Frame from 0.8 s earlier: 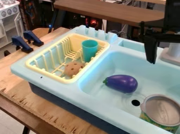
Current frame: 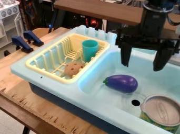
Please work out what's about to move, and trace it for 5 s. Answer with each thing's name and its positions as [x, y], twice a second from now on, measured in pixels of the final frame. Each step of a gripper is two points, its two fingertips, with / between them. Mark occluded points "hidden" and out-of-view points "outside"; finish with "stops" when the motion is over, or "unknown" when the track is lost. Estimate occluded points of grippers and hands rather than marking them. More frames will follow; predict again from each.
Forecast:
purple toy eggplant: [121, 84] [121, 84] [121, 84] [121, 84] [121, 83] [116, 84] [129, 79] [146, 71] [164, 83] [171, 91] [172, 91]
black robot gripper: [126, 66]/[156, 70] [118, 74]/[145, 73] [114, 80]/[137, 74] [115, 83]/[134, 72] [116, 90]/[131, 76] [114, 97]/[126, 82] [126, 91]/[138, 77] [143, 83]/[154, 70] [162, 94]/[171, 81] [169, 101]/[179, 86] [165, 97]/[178, 83]

